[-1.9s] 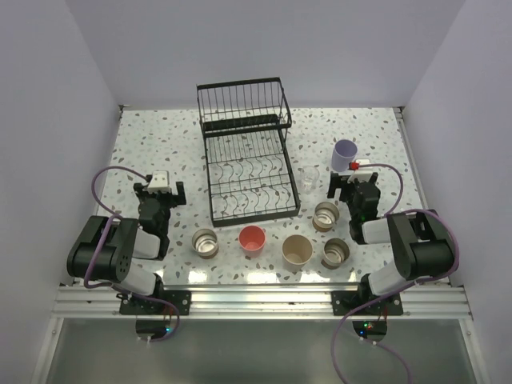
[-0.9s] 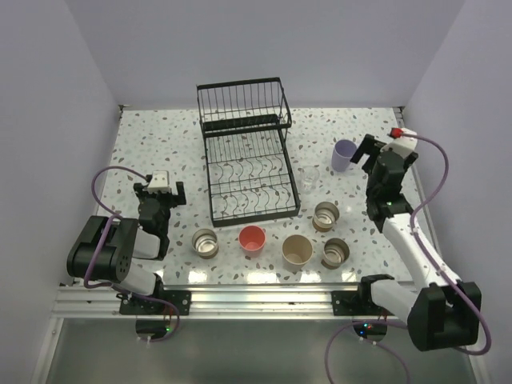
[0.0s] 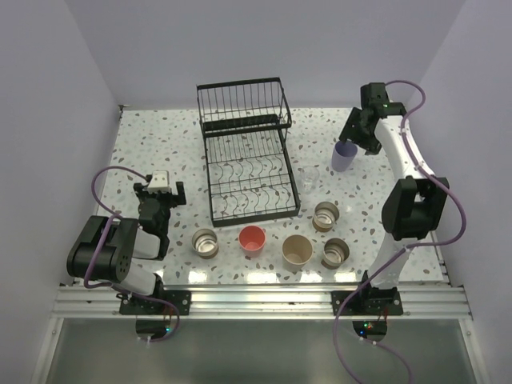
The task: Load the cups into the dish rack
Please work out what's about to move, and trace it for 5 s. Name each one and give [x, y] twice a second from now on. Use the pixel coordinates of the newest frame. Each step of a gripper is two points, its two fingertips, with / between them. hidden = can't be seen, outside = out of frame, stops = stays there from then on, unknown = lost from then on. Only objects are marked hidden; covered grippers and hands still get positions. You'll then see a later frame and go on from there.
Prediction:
lavender plastic cup: [344, 155] [343, 157] [344, 154] [346, 137] [340, 114] [314, 100] [299, 86] [271, 80] [248, 88] [238, 99] [237, 105]
robot's left gripper: [151, 182]/[179, 182] [151, 182]/[179, 182] [151, 182]/[179, 182] [151, 182]/[179, 182] [141, 152]/[169, 144] [162, 134]/[189, 129] [189, 114]/[200, 117] [229, 108]/[223, 111] [232, 99]/[225, 106] [230, 97]/[228, 103] [229, 103]/[229, 106]
robot's right gripper: [346, 144]/[367, 153] [354, 159]/[365, 165] [356, 158]/[357, 159] [359, 143]/[360, 144] [366, 118]/[367, 119] [327, 105]/[328, 106] [306, 96]/[307, 97] [283, 85]/[283, 86] [258, 96]/[258, 97] [250, 107]/[251, 108] [250, 112]/[251, 114]

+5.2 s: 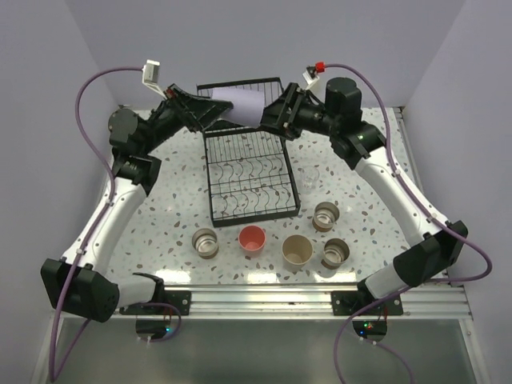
lavender plastic cup: [238, 106] [228, 61] [224, 81] [219, 99] [216, 106] stops
robot's left gripper: [225, 99]/[230, 102] [212, 54]/[228, 57] [208, 79]/[227, 80] [205, 92]/[224, 95] [205, 97]/[224, 101] [201, 95]/[229, 100] [167, 65]/[203, 67] [170, 144]/[196, 140] [172, 163]/[199, 161] [176, 163]/[201, 162] [176, 166]/[202, 165]
robot's right gripper: [253, 119]/[261, 126] [294, 159]/[310, 163] [300, 172]/[316, 175] [297, 176]/[314, 179] [298, 178]/[314, 181] [297, 178]/[314, 181] [303, 175]/[323, 178] [299, 173]/[318, 174] [305, 238]/[322, 234] [283, 255]/[297, 247] [284, 254]/[299, 245]

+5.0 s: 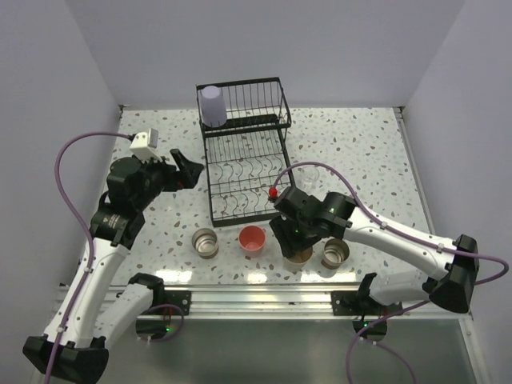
tall beige cup: [297, 252] [298, 251] [298, 248] [291, 205] [272, 127] [250, 88] [257, 84] [258, 82] [248, 94] [246, 94] [242, 84]
robot's left gripper: [176, 166]/[202, 165] [177, 167]/[202, 165] [182, 165]/[206, 164] [173, 135]/[202, 136] [165, 108]/[197, 108] [185, 89]/[214, 95] [217, 96]/[226, 107] [234, 90]/[237, 106] [232, 74]/[237, 91] [239, 68]/[245, 81] [243, 50]/[257, 58]
robot's right gripper: [284, 254]/[299, 245] [279, 258]/[292, 250] [287, 256]/[288, 255] [266, 211]/[267, 210] [277, 124]/[278, 124] [265, 81]/[265, 81] [283, 82]/[283, 82] [284, 84]/[283, 84] [271, 98]/[271, 99] [272, 98]/[271, 98] [281, 116]/[296, 130]

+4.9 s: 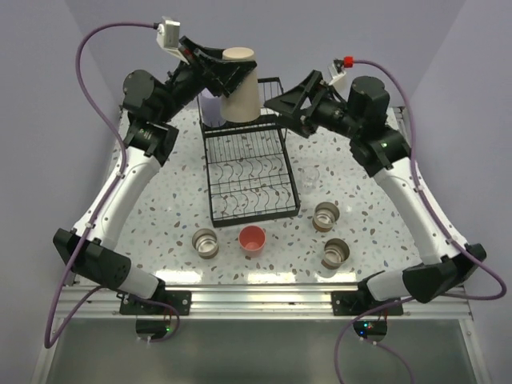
tall beige cup: [240, 85] [248, 79] [257, 82] [269, 86] [269, 90] [268, 93] [265, 94] stops
robot's left gripper: [242, 52]/[254, 61] [249, 52]/[266, 58] [252, 56]/[270, 62] [266, 64]/[284, 71] [266, 65]/[284, 72] [264, 71]/[282, 77] [256, 71]/[281, 77] [257, 72]/[283, 79] [250, 37]/[279, 46] [170, 48]/[204, 49] [175, 130]/[204, 129]
robot's right gripper: [267, 103]/[278, 118] [299, 145]/[321, 155] [301, 152]/[324, 158] [300, 155]/[325, 159] [300, 155]/[325, 159] [299, 156]/[324, 160] [298, 158]/[323, 161] [297, 159]/[322, 163] [297, 160]/[321, 163] [271, 192]/[294, 185] [259, 225]/[278, 213]

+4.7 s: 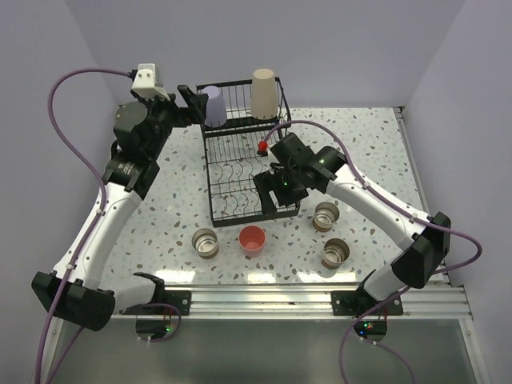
coral red cup: [252, 241] [252, 241] [252, 241] [260, 233] [267, 224] [265, 206] [252, 166] [249, 155] [244, 148] [238, 142] [231, 142]
robot's left gripper: [175, 94]/[206, 94] [171, 146]/[199, 146] [167, 164]/[195, 164] [169, 178]/[196, 174] [176, 189]/[200, 180] [204, 188]/[219, 181] [221, 174]/[220, 165] [214, 159]/[213, 151] [223, 143]/[222, 136] [217, 136]/[218, 134] [223, 136]/[227, 132]
robot's right gripper: [264, 212]/[285, 203] [258, 235]/[276, 223] [261, 233]/[264, 231] [266, 231]/[267, 231] [283, 221]/[284, 221] [285, 213]/[286, 213] [267, 177]/[267, 178] [263, 166]/[263, 166] [259, 155]/[259, 155] [248, 151]/[248, 151] [239, 148]/[239, 148]

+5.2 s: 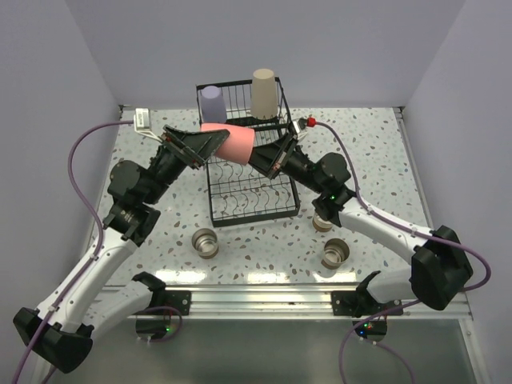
coral red cup: [228, 142] [226, 140] [227, 139] [230, 145] [234, 153] [229, 167] hidden hidden hidden hidden [226, 162]
robot's left gripper: [222, 133]/[227, 130] [220, 133]/[227, 129] [219, 133]/[225, 129] [216, 134]/[225, 130] [214, 138]/[232, 136] [214, 167]/[236, 168] [216, 160]/[237, 160] [221, 161]/[241, 161] [214, 155]/[234, 153] [211, 153]/[237, 151] [205, 154]/[232, 150]
robot's right gripper: [239, 152]/[239, 152] [239, 151]/[239, 151] [239, 149]/[238, 149] [244, 151]/[244, 165] [276, 182]/[294, 187] [295, 197]/[316, 201] [301, 206]/[323, 209] [302, 209]/[324, 212] [301, 210]/[324, 213] [301, 211]/[324, 214] [297, 206]/[321, 210]

